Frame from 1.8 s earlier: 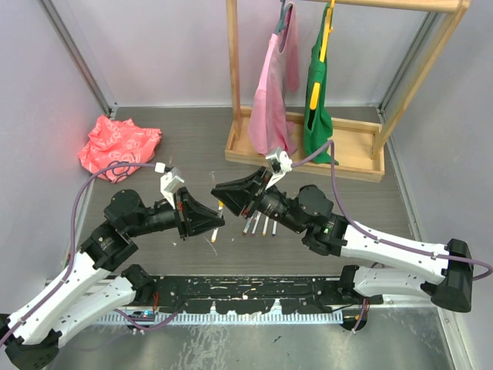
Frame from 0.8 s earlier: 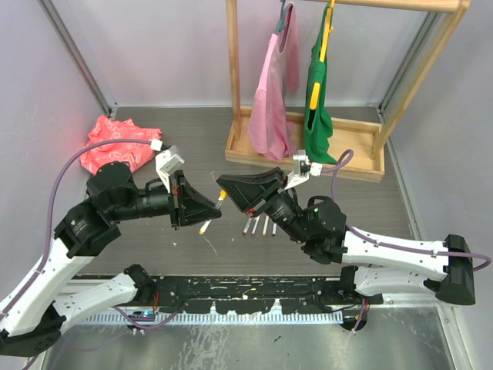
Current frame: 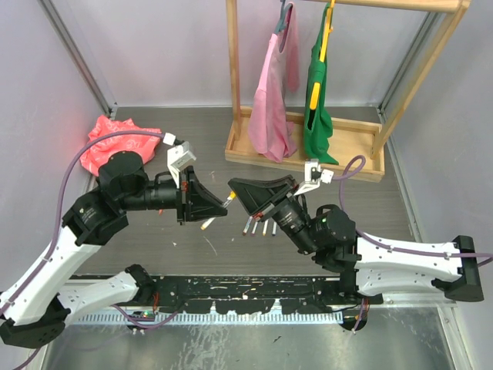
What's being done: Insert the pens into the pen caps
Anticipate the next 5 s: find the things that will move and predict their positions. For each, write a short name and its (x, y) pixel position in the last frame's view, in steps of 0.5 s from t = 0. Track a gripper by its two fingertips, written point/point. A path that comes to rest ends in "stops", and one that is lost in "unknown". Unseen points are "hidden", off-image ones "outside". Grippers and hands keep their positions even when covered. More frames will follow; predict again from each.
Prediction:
white pen with yellow cap: (218, 210) (220, 204) (221, 198) (228, 209) (233, 217) (239, 212) (242, 210) stops
robot's left gripper: (227, 206)/(227, 207) (227, 193)/(228, 194) (222, 199)/(224, 200) (227, 211)/(228, 211) (234, 217)/(235, 217) (242, 210)/(243, 210) (241, 210)/(244, 211) (235, 207)/(243, 208) (216, 176)/(230, 178) (167, 177)/(182, 177) (157, 193)/(170, 191)
robot's right gripper: (227, 183)/(229, 181) (235, 186)/(244, 179) (250, 213)/(266, 207) (254, 237)/(275, 233) (264, 234)/(286, 231) (265, 233)/(287, 231) (267, 234)/(289, 231) (267, 235)/(289, 231) (267, 235)/(290, 232) (265, 238)/(287, 236) (266, 244)/(288, 240)

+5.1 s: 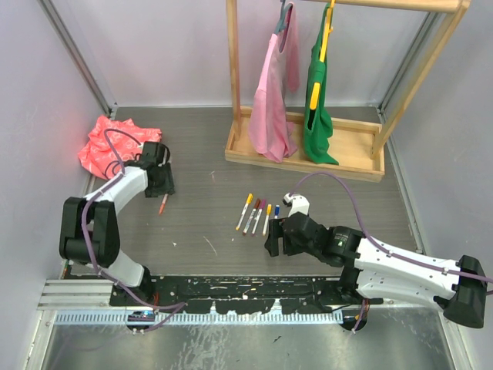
orange pen: (166, 198) (166, 198) (166, 198) (192, 194) (232, 198) (257, 206) (260, 204) (261, 204) (259, 205) (257, 206) (231, 203)
robot's left gripper: (157, 195)/(169, 193) (162, 200)/(171, 198) (163, 199)/(167, 198) (176, 196)/(178, 196) (236, 199)/(238, 199) (259, 208)/(260, 209) (261, 206)/(262, 206) (261, 205)/(263, 206) (259, 200)/(266, 203) (264, 203)/(265, 204) (240, 197)/(242, 198)
robot's right gripper: (266, 245)/(288, 240) (267, 245)/(288, 240) (266, 244)/(288, 239) (265, 236)/(286, 231) (253, 222)/(270, 216) (254, 217)/(264, 213) (254, 217)/(261, 215) (256, 214)/(258, 213) (254, 215)/(256, 215) (253, 216)/(254, 215) (252, 214)/(260, 211)

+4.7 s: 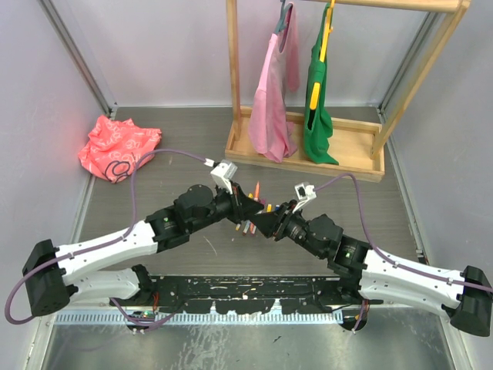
orange pen: (255, 207) (208, 200) (174, 200) (160, 207) (155, 212) (155, 214) (155, 214) (154, 214) (156, 214) (159, 213) (161, 213)
robot's left gripper: (259, 203)/(261, 203) (211, 192)/(213, 193) (174, 197)/(175, 197) (164, 204)/(166, 205) (160, 208)/(162, 208) (160, 210)/(162, 210) (160, 210)/(162, 211) (159, 210)/(161, 210) (159, 210)/(161, 210) (163, 210)/(164, 210) (168, 209)/(170, 209)
robot's right gripper: (251, 216)/(256, 214) (247, 209)/(258, 206) (223, 201)/(235, 198) (207, 187)/(218, 185) (206, 179)/(215, 177) (210, 179)/(218, 177) (212, 181)/(217, 180) (209, 179)/(214, 178) (214, 182)/(216, 181) (242, 184)/(245, 184) (290, 218)/(293, 218)

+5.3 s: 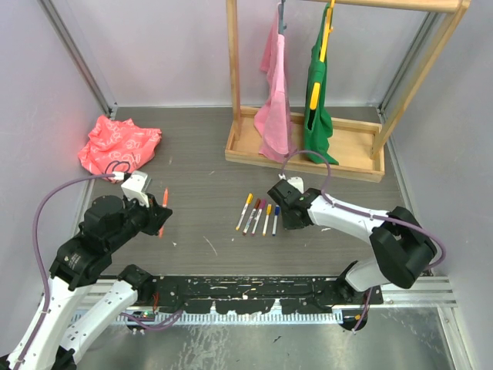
orange pen: (163, 213) (163, 213) (163, 213) (168, 211) (180, 205) (207, 206) (241, 216) (248, 213) (252, 215) stops
clear pen cap: hidden hidden hidden hidden hidden hidden (273, 172) (271, 178) (268, 181) stops
robot's left gripper: (168, 209)/(170, 210) (169, 209)/(170, 209) (169, 209)/(170, 209) (171, 209)/(173, 209) (190, 203)/(191, 203) (210, 196)/(211, 197) (249, 213)/(250, 215) (258, 213)/(259, 214) (262, 215)/(262, 217) stops
robot's right gripper: (291, 226)/(293, 226) (286, 229)/(290, 229) (284, 229)/(291, 229) (288, 230)/(291, 230) (293, 199)/(296, 199) (277, 170)/(279, 170) (274, 168)/(275, 166) (273, 175)/(273, 172) (268, 178)/(268, 175) stops

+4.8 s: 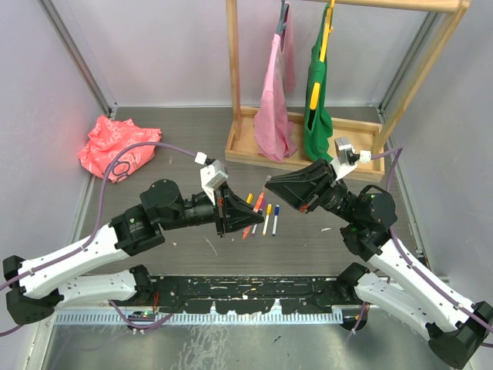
robot's left gripper: (262, 215)/(263, 217) (262, 214)/(262, 216) (262, 213)/(262, 214) (263, 212)/(263, 214) (263, 212)/(264, 214) (263, 213)/(264, 215) (263, 213)/(264, 215) (265, 210)/(265, 212) (264, 205)/(264, 206) (263, 208)/(264, 210) (266, 211)/(267, 213)
robot's right gripper: (267, 180)/(267, 178) (265, 180)/(265, 178) (265, 181)/(265, 179) (269, 177)/(269, 175) (267, 178)/(267, 176) (267, 182)/(266, 180) (265, 185)/(265, 183) (265, 187)/(265, 185) (265, 192)/(266, 184) (278, 173)/(282, 163) (261, 172)/(266, 164)

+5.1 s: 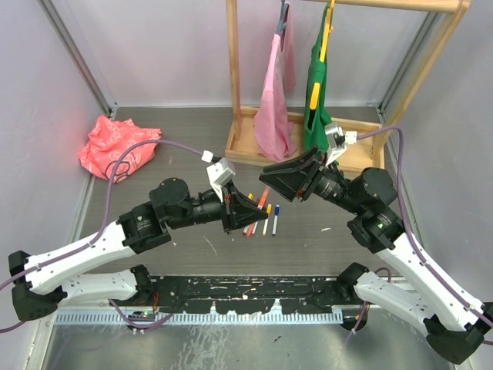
orange pen: (258, 211) (258, 211) (258, 211) (259, 214) (256, 222) (254, 226) (263, 211) (258, 197) (260, 203) (269, 199) (278, 193)
clear pen cap: (267, 189) (266, 189) (266, 189) (269, 190) hidden hidden hidden (257, 173) (259, 179) (271, 176) (282, 172)
robot's left gripper: (266, 211)/(267, 213) (266, 210)/(267, 212) (265, 208)/(266, 210) (268, 208)/(269, 210) (262, 218)/(263, 220) (261, 223)/(262, 225) (272, 203)/(273, 205) (268, 196)/(269, 198) (270, 203)/(270, 205) (268, 204)/(269, 210) (253, 199)/(257, 210)
robot's right gripper: (261, 174)/(264, 167) (259, 179)/(261, 174) (259, 180)/(259, 179) (261, 183)/(262, 182) (249, 195)/(249, 194) (251, 200)/(252, 199) (257, 187)/(263, 180) (264, 190)/(269, 181) (254, 193)/(258, 187) (253, 195)/(255, 191) (274, 182)/(277, 179)

